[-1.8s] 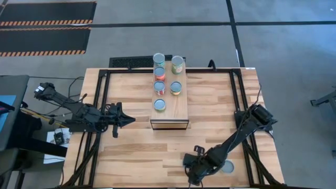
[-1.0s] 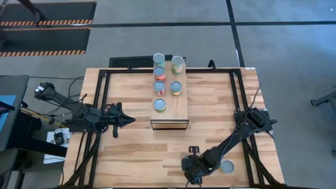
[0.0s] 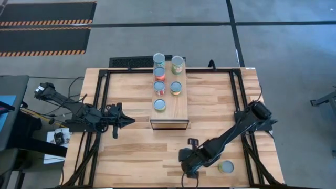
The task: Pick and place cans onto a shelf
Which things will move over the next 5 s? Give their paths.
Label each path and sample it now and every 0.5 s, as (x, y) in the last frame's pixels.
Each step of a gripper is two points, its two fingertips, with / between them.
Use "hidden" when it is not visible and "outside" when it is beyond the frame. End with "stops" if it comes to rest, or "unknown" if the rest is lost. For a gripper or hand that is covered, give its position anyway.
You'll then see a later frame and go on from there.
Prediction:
short teal can: (185, 153) (169, 133) hidden hidden hidden hidden hidden (175, 104) stops
robot's left gripper: (135, 121)/(135, 121) (135, 121)/(135, 121) (134, 120)/(134, 120) (134, 119)/(134, 119) (134, 119)/(134, 119) (136, 117)/(136, 117) (138, 107)/(138, 107) (137, 100)/(137, 100) stops
robot's right gripper: (185, 160)/(185, 160) (170, 139)/(170, 139) (178, 115)/(178, 115) (175, 111)/(175, 111) (172, 108)/(173, 106) (175, 108)/(175, 107) (181, 118)/(181, 118) (210, 143)/(210, 143) (228, 168)/(228, 167) (228, 170)/(229, 165) (229, 178)/(229, 171)

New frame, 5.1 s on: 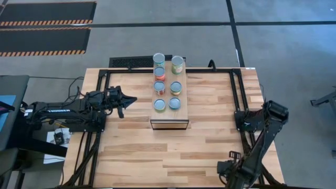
yellow-green labeled can: hidden hidden (208, 129) (199, 98) (185, 79) (179, 75) stops
robot's right gripper: (229, 175)/(229, 169) (222, 162)/(222, 162) (212, 132)/(213, 131) (203, 91)/(203, 90) (189, 77)/(189, 77) (183, 78)/(183, 78) (181, 79)/(181, 78) (181, 79)/(181, 77) stops

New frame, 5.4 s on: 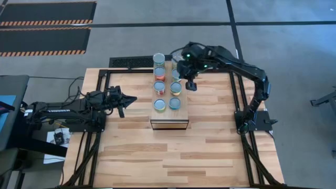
robot's left gripper: (137, 97)/(137, 97) (137, 97)/(137, 97) (135, 93)/(135, 93) (135, 93)/(135, 93) (137, 97)/(137, 97) (134, 96)/(134, 96) (133, 102)/(133, 102) (133, 104)/(133, 104) (132, 102)/(132, 102) (132, 99)/(132, 99) (131, 95)/(131, 95)
robot's right gripper: (179, 78)/(179, 78) (181, 77)/(181, 77) (197, 79)/(197, 78) (207, 81)/(207, 81) (219, 88)/(219, 87) (215, 90)/(216, 89) (215, 90)/(215, 90) (211, 96)/(211, 96) (210, 103)/(210, 103) stops

